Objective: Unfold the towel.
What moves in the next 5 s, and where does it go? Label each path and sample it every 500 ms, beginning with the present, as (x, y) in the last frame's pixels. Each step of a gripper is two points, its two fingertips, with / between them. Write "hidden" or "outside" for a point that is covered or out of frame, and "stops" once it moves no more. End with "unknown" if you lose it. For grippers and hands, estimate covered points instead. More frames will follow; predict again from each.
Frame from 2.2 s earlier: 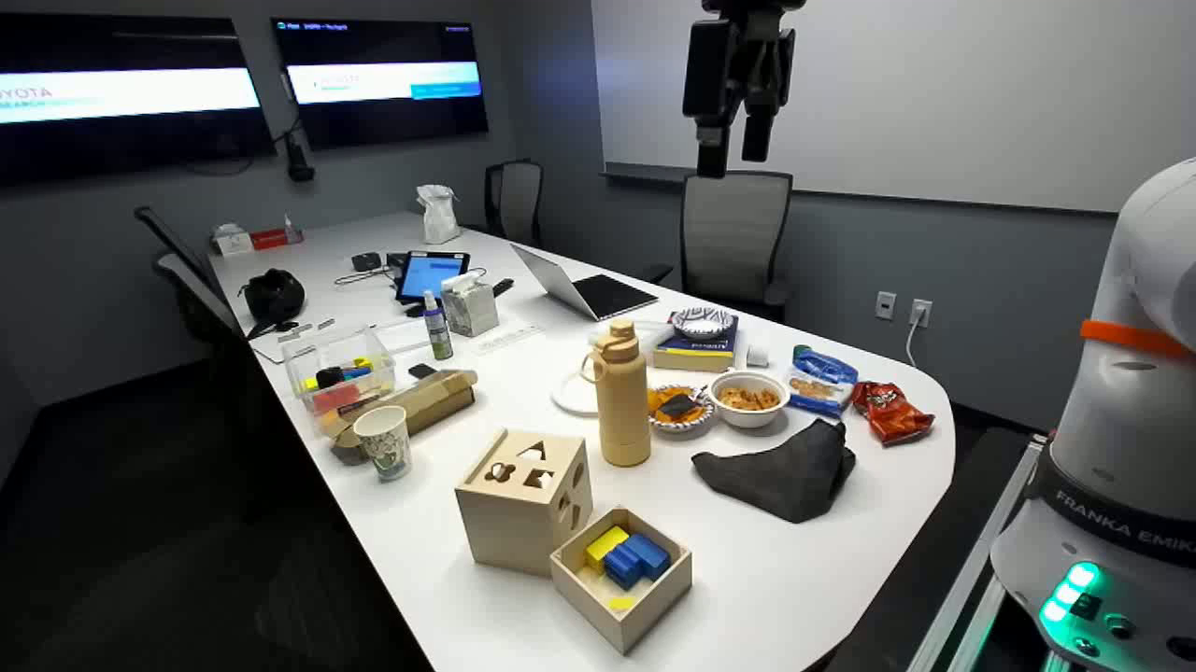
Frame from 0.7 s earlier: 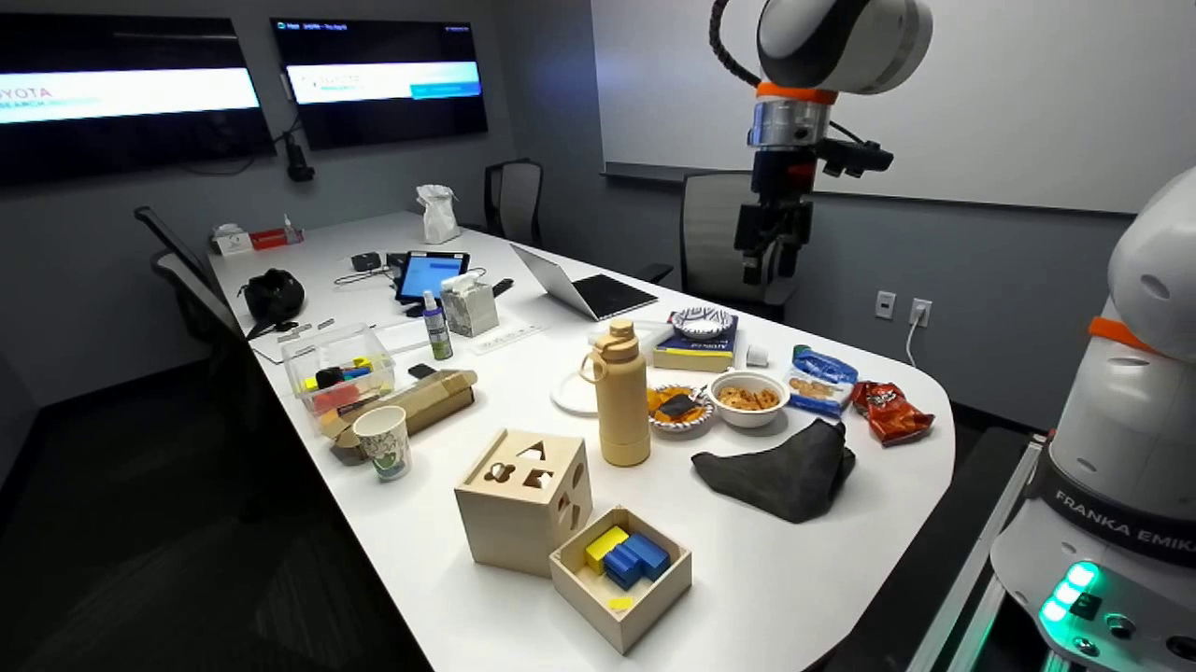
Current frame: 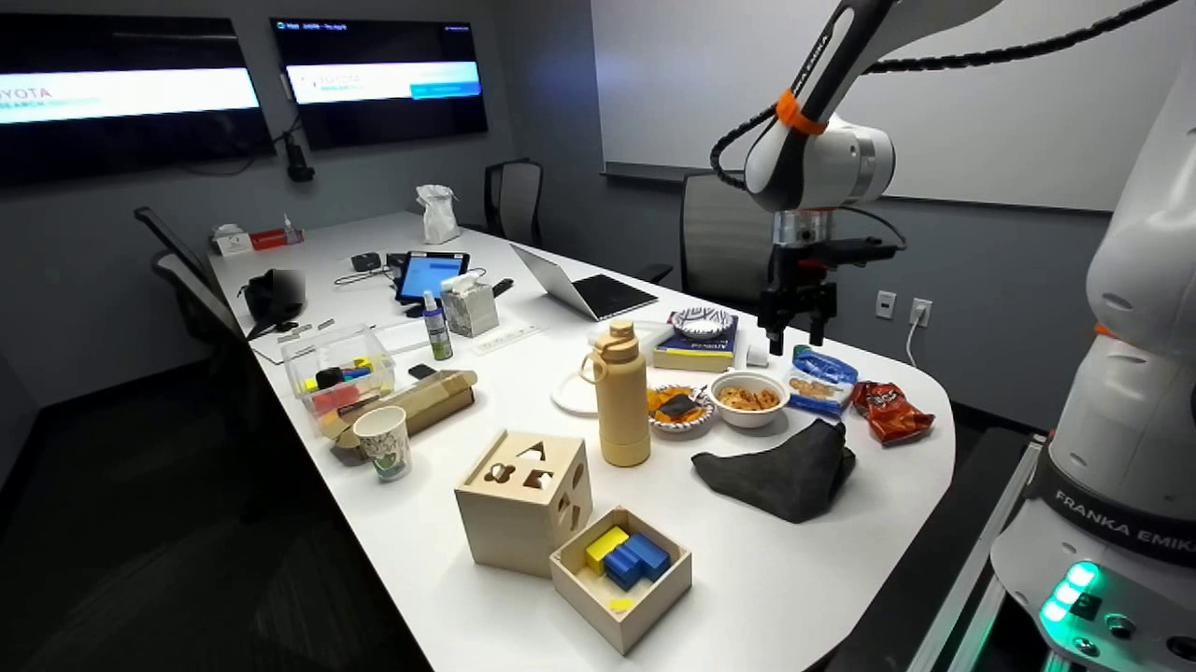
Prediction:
dark gray towel: (781, 470) (781, 470) (781, 470) (781, 470) (781, 470) (780, 469) (779, 469) (774, 452) (750, 436) (754, 402) (761, 339)
gripper: (814, 346)/(779, 355) (814, 379)/(775, 382) (821, 400)/(780, 401) (826, 412)/(785, 411) (824, 426)/(782, 423) (821, 438)/(792, 435) (807, 432)/(804, 432) (789, 401)/(788, 401) (764, 383)/(763, 383) (759, 355)/(758, 355) (774, 284)/(773, 283)

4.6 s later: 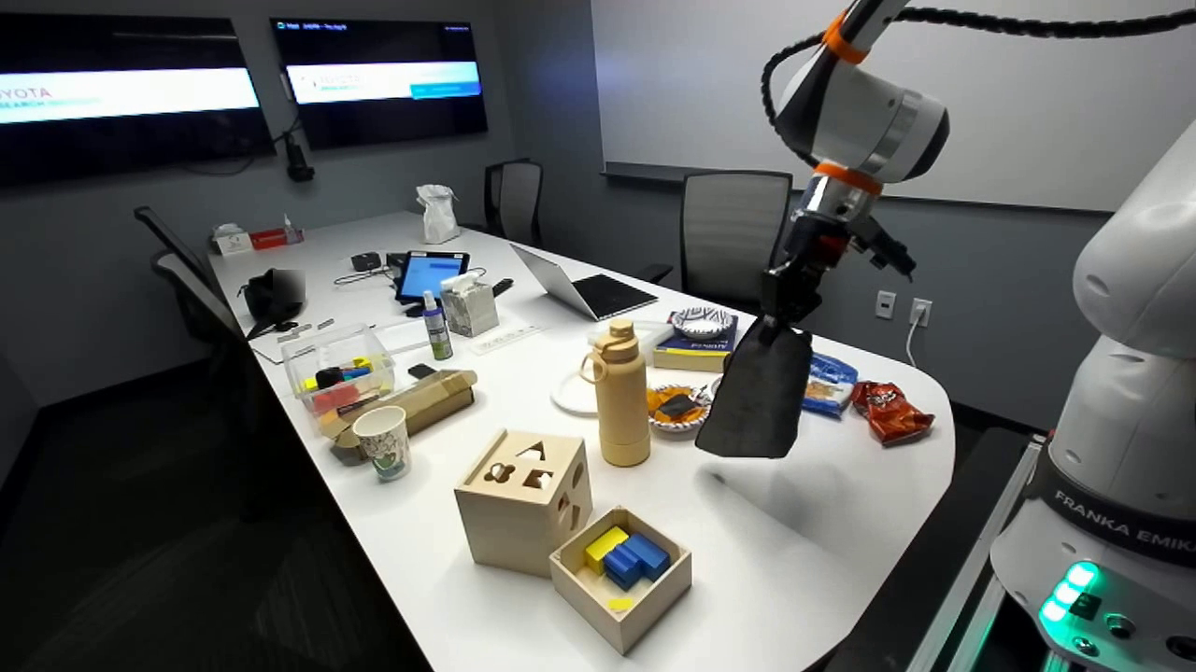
dark gray towel: (757, 394) (762, 326) (754, 333) (759, 348) (809, 369) (808, 378) (792, 388) (794, 417) (797, 442) (791, 425) (779, 393)
gripper: (767, 345)/(767, 345) (771, 276)/(770, 276) (734, 268)/(733, 268) (746, 296)/(745, 297) (811, 307)/(809, 307) (802, 313)/(801, 313) (793, 326)/(791, 326) (793, 360)/(792, 360) (797, 377)/(796, 378) (792, 360)/(791, 361) (783, 328)/(782, 329)

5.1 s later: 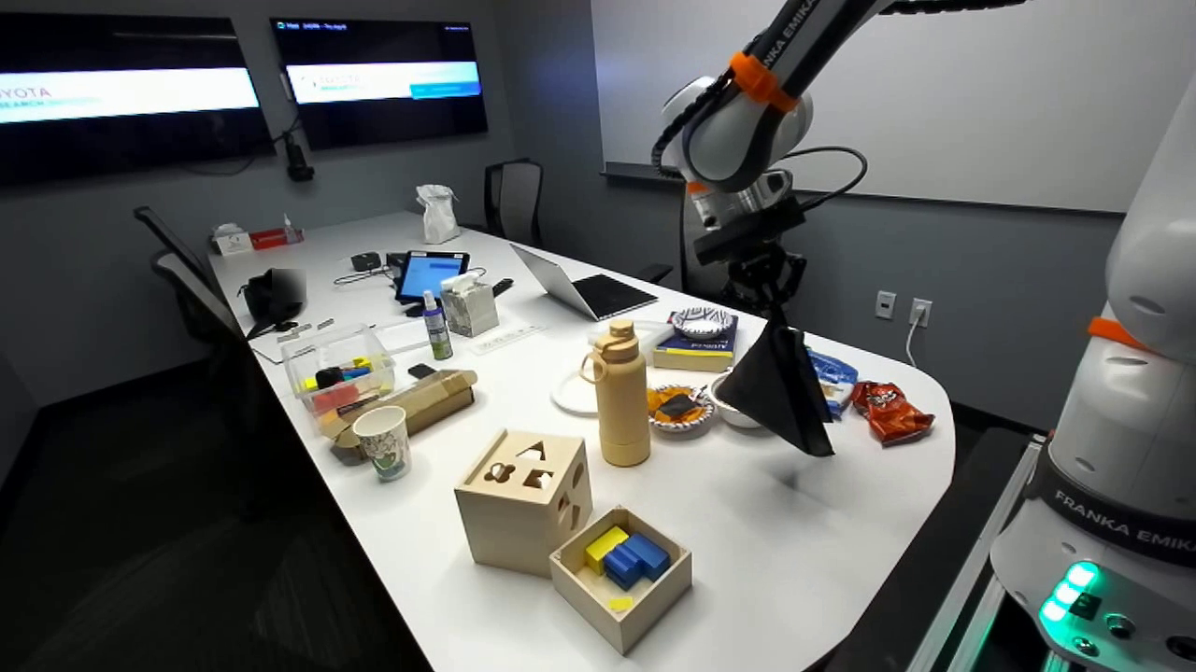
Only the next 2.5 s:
dark gray towel: (777, 388) (766, 363) (729, 355) (685, 382) (704, 427) (723, 471)
gripper: (785, 325)/(783, 325) (795, 287)/(794, 287) (729, 281)/(727, 281) (669, 330)/(667, 329) (700, 363)/(698, 363) (747, 367)/(734, 363)

